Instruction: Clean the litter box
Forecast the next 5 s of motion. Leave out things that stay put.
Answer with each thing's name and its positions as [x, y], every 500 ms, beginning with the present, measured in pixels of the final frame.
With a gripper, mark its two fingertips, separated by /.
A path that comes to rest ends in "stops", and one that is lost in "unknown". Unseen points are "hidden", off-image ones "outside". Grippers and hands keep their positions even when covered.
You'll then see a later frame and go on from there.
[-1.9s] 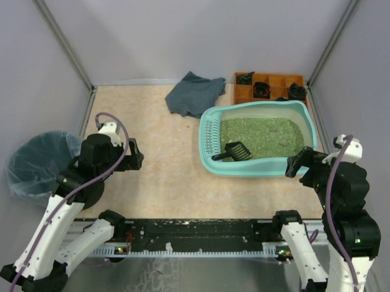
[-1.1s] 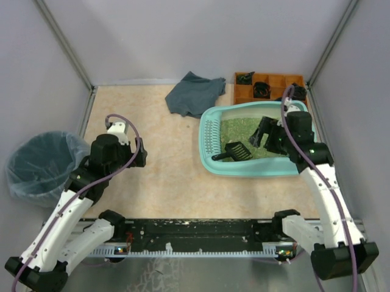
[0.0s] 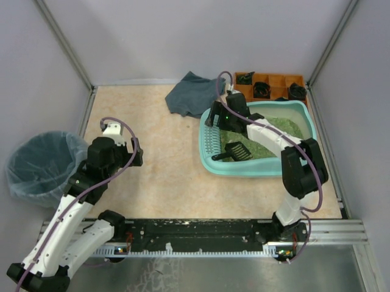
teal litter box: [258, 138] [258, 138] [258, 138] [243, 145] [221, 156] [207, 163] [208, 163] [208, 163] [208, 163] [207, 162] [205, 158]
black slotted scoop: [233, 152] [233, 152] [233, 152] [225, 164] [216, 178] [210, 187] [211, 188] [211, 188] [211, 188] [212, 187] [215, 181]
small green litter clumps: hidden hidden hidden hidden hidden [222, 139] [222, 139] [222, 139] [222, 139] [220, 138] [212, 133]
robot's left gripper: [119, 150]/[141, 151] [119, 150]/[141, 150] [119, 150]/[142, 150] [119, 150]/[141, 150] [104, 150]/[127, 147] [105, 150]/[129, 147] [120, 148]/[142, 148] [150, 146]/[167, 149] [164, 153]/[176, 156] [169, 156]/[178, 159] [167, 163]/[176, 166]
robot's right gripper: [206, 123]/[222, 127] [202, 124]/[217, 126] [202, 125]/[215, 127] [184, 142]/[197, 141] [163, 174]/[175, 165] [166, 196]/[176, 182] [183, 161]/[203, 153] [249, 156]/[267, 162] [242, 156]/[257, 161] [242, 155]/[252, 157] [237, 143]/[246, 143]

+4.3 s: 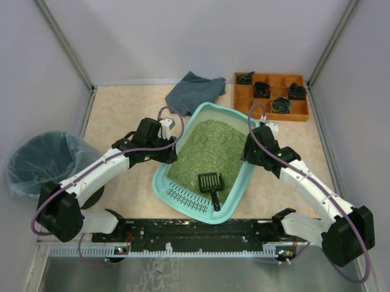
teal litter box: [208, 163] [206, 160] [205, 152] stops
black slotted scoop: [211, 188] [214, 184] [217, 174] stops
trash bin with blue liner: [52, 169] [52, 169] [52, 169] [52, 169] [52, 169] [53, 169] [55, 167] [54, 160] [81, 143] [113, 127] [126, 119]
small green litter clumps: [222, 139] [215, 135] [205, 129] stops
robot's left gripper: [168, 156]/[177, 159] [167, 161]/[176, 164] [166, 164]/[177, 167] [144, 144]/[166, 147] [92, 123]/[120, 119] [68, 141]/[93, 132] [77, 144]/[92, 137] [82, 139]/[92, 135] [104, 126]/[104, 126] [135, 117]/[135, 117] [154, 110]/[159, 111]
robot's right gripper: [243, 155]/[252, 158] [239, 148]/[248, 149] [231, 133]/[240, 133] [233, 129]/[250, 129] [246, 141]/[264, 142] [244, 152]/[261, 153] [242, 155]/[258, 156] [243, 156]/[260, 157] [245, 156]/[262, 157] [248, 160]/[264, 161] [248, 161]/[265, 163]

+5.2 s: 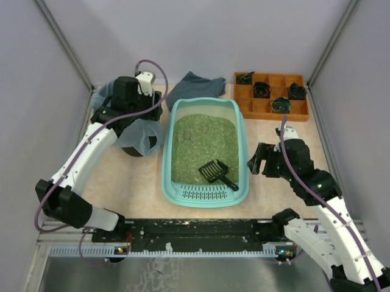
black slotted scoop: [218, 174] [218, 174] [218, 174] [218, 174] [218, 174] [218, 174] [213, 169] [205, 161] [208, 157] stops
robot's left gripper: [146, 107]/[162, 111] [127, 100]/[150, 107] [185, 141]/[199, 151] [208, 169]/[220, 175] [218, 173]/[226, 176] [223, 175]/[226, 176] [217, 167]/[219, 167] [208, 161]/[210, 161] [212, 154]/[213, 154] stops
robot's right gripper: [249, 162]/[266, 164] [251, 163]/[268, 166] [251, 168]/[267, 173] [253, 172]/[269, 177] [253, 173]/[269, 179] [253, 173]/[269, 179] [253, 173]/[269, 179] [249, 163]/[263, 169] [243, 146]/[252, 157] [219, 152]/[228, 161] [222, 153]/[223, 155]

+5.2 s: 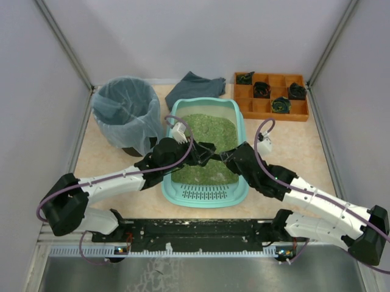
black slotted scoop: [210, 155] [217, 151] [221, 150] [218, 151] [216, 151] [216, 151] [215, 151] [214, 150] [213, 150] [213, 152] [221, 146]
robot's left gripper: [212, 153]/[213, 153] [196, 143]/[207, 148] [195, 141]/[203, 158] [210, 144]/[212, 157] [213, 147]/[214, 154] [216, 151]/[216, 152] [216, 148]/[216, 148] [215, 145]/[215, 145] [214, 145]/[214, 145] [212, 144]/[213, 146] [190, 114]/[201, 125]
robot's right gripper: [222, 154]/[223, 154] [229, 148]/[230, 148] [229, 144]/[230, 144] [224, 144]/[226, 144] [223, 144]/[224, 144] [222, 145]/[224, 145] [218, 142]/[228, 142] [213, 137]/[219, 137] [212, 137]/[217, 138] [215, 139]/[217, 139] [226, 135]/[228, 135]

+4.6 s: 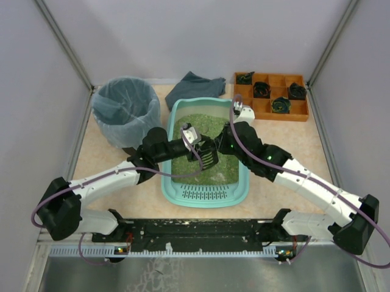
black slotted scoop: [213, 152] [224, 144] [226, 136] [218, 130] [208, 126] [206, 131] [206, 136] [206, 136] [213, 137] [222, 139] [220, 146]
small green litter clumps: [205, 129] [205, 129] [205, 129] [204, 129] [199, 129] [196, 133] [196, 136] [196, 137] [202, 138] [210, 140] [205, 147]
robot's left gripper: [210, 138]/[214, 148] [183, 101]/[195, 110] [173, 103]/[186, 111] [171, 102]/[185, 110] [171, 102]/[185, 111] [172, 102]/[185, 111] [171, 102]/[185, 111] [171, 102]/[185, 111] [170, 101]/[184, 110] [163, 111]/[177, 120] [131, 137]/[148, 144]
robot's right gripper: [217, 139]/[218, 139] [229, 133]/[230, 134] [233, 125]/[234, 126] [224, 121]/[225, 122] [208, 118]/[209, 119] [209, 124]/[210, 124] [211, 129]/[212, 130] [216, 129]/[217, 129] [223, 126]/[224, 127] [233, 132]/[233, 133] [234, 139]/[235, 139]

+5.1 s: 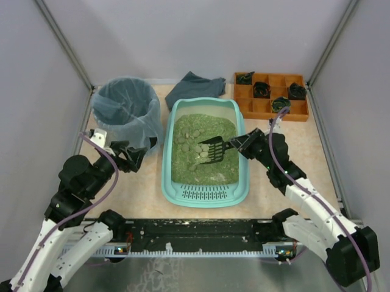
black slotted scoop: [218, 148] [220, 147] [217, 149] [216, 140] [215, 128] [203, 111] [173, 93] [149, 85] [138, 89] [140, 95] [139, 94]
small green litter clumps: [203, 150] [210, 148] [206, 150] [204, 140] [202, 128] [190, 111] [160, 95] [136, 89] [127, 98] [132, 108] hidden
robot's left gripper: [129, 141]/[146, 147] [129, 150]/[146, 156] [127, 152]/[146, 158] [114, 152]/[136, 153] [115, 154]/[137, 155] [109, 154]/[131, 155] [105, 155]/[128, 154] [105, 155]/[128, 154] [106, 156]/[129, 155] [109, 156]/[132, 156] [109, 155]/[132, 156]
robot's right gripper: [232, 138]/[233, 139] [235, 139]/[236, 139] [235, 139]/[236, 140] [231, 136]/[232, 137] [232, 128]/[232, 129] [224, 98]/[225, 99] [189, 81]/[189, 82] [161, 79]/[161, 80] [142, 79]/[144, 80] [140, 86]/[142, 86] [136, 86]/[138, 86]

